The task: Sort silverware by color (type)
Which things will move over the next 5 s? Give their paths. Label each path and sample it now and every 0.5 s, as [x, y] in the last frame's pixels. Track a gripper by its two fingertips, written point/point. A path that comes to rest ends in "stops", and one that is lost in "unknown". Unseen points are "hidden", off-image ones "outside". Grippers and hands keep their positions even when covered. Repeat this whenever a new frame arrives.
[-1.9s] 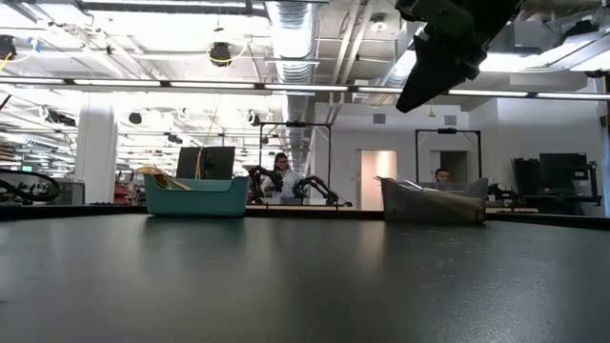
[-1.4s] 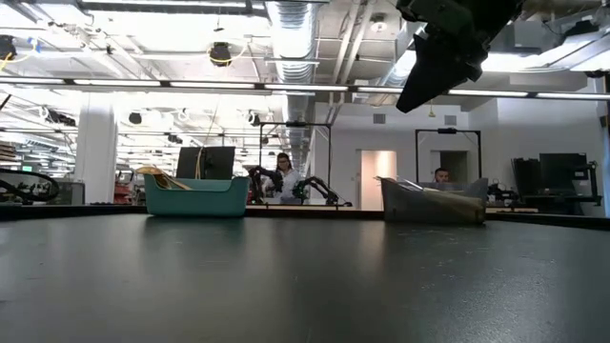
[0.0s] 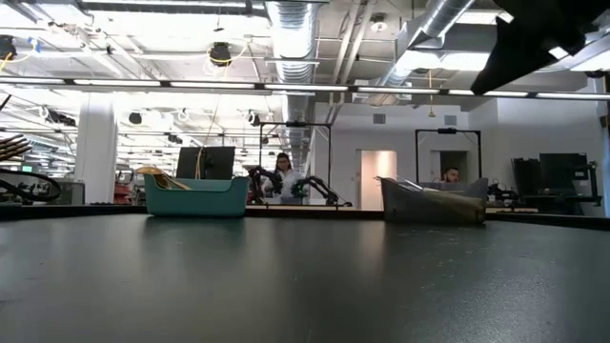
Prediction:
left gripper: outside [48, 52]/[47, 57] outside outside [118, 64]/[115, 70] [211, 102]/[207, 109] [244, 112]/[241, 119] [203, 60]/[202, 67] [179, 43]/[178, 51] [162, 60]/[161, 67] [157, 70]/[156, 77]
right gripper: [471, 89]/[478, 94] [476, 89]/[483, 94] [478, 88]/[486, 93] [489, 86]/[497, 91] [527, 69]/[534, 75] [532, 49]/[538, 57] [478, 43]/[481, 50] [452, 18]/[453, 26] [465, 44]/[466, 51] [482, 65]/[482, 72] [487, 71]/[487, 78]

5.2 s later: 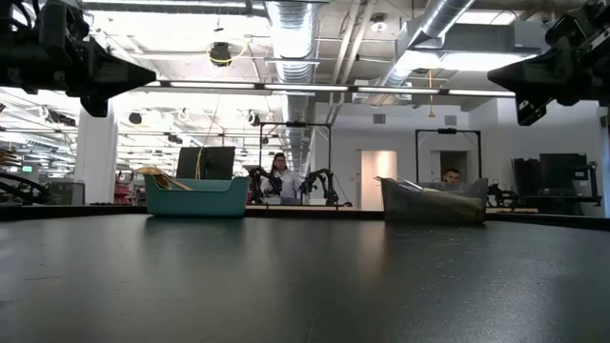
right gripper: [488, 72]/[488, 79] [489, 72]/[489, 79] [481, 79]/[481, 86] [476, 89]/[476, 96] stops

